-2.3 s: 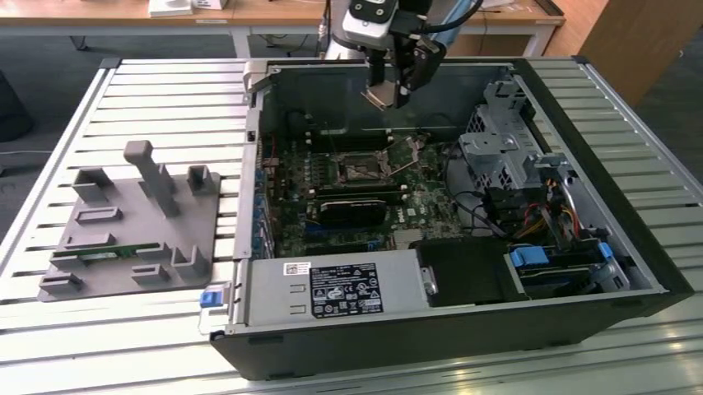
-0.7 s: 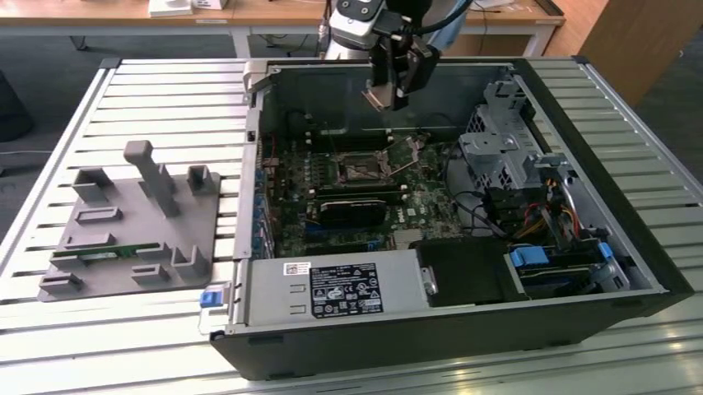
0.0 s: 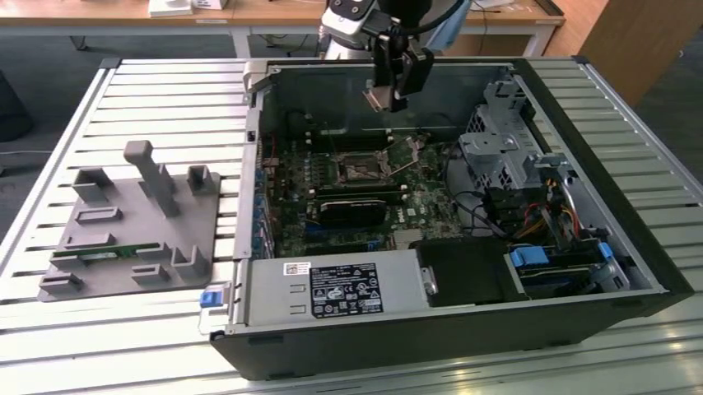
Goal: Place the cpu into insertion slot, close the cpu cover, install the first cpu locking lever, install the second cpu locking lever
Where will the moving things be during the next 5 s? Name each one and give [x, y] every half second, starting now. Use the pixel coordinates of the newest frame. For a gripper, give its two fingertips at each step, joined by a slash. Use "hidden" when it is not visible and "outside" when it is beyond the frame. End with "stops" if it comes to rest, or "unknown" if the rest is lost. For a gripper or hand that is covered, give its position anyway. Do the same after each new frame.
square silver CPU: [383, 97] [383, 98] [383, 100] [383, 102] [383, 104] [383, 106] [383, 110] [383, 114] [383, 117] [383, 120] [383, 122]
gripper: [395, 116]/[381, 96] [394, 117]/[383, 97] [393, 119]/[384, 98] [392, 120]/[385, 100] [392, 123]/[384, 103] [391, 127]/[384, 106] [391, 130]/[384, 109] [390, 133]/[383, 113] [390, 136]/[383, 116] [389, 139]/[382, 119] [389, 142]/[382, 121]

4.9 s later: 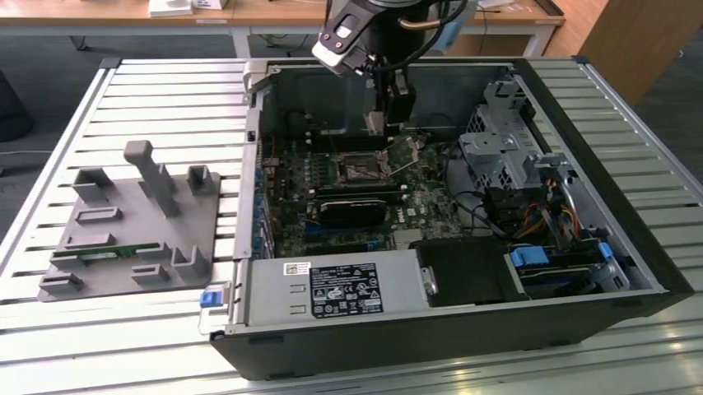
square silver CPU: [383, 122] [383, 125] [382, 127] [382, 130] [382, 133] [381, 135] [381, 137] [381, 139] [381, 141] stops
gripper: [389, 141]/[382, 121] [389, 144]/[382, 124] [388, 146]/[381, 126] [388, 149]/[381, 128] [388, 151]/[381, 131] [387, 153]/[380, 133] [387, 155]/[380, 135] [386, 157]/[380, 137] [386, 159]/[380, 139] stops

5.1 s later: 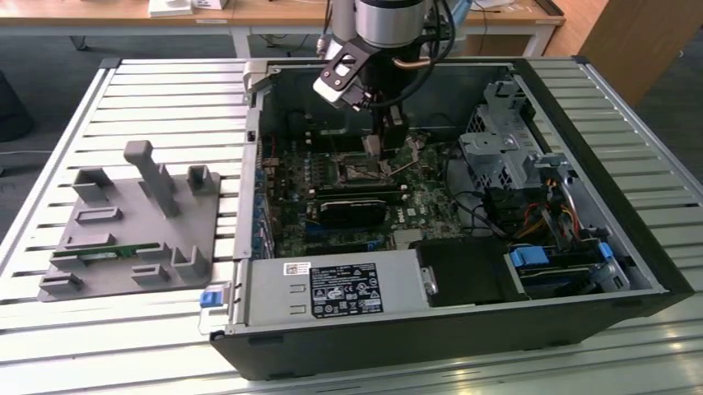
square silver CPU: [380, 146] [380, 147] [379, 149] [379, 150] [379, 152] [379, 154] [379, 155] stops
gripper: [385, 163]/[379, 143] [385, 165]/[379, 145] [385, 167]/[379, 147] [385, 168]/[378, 148] [384, 170]/[378, 150] [384, 171]/[378, 151] [384, 173]/[378, 153] stops

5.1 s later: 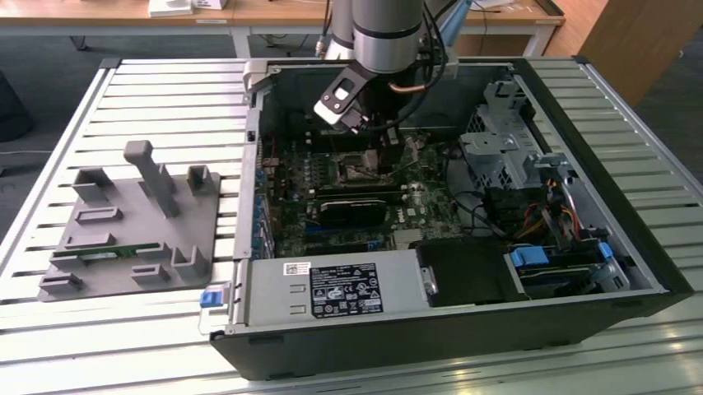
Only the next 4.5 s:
gripper: [383, 177]/[377, 158] [383, 177]/[377, 158] [382, 174]/[376, 155] [377, 173]/[372, 154] [375, 172]/[370, 152] [374, 174]/[370, 155] stops

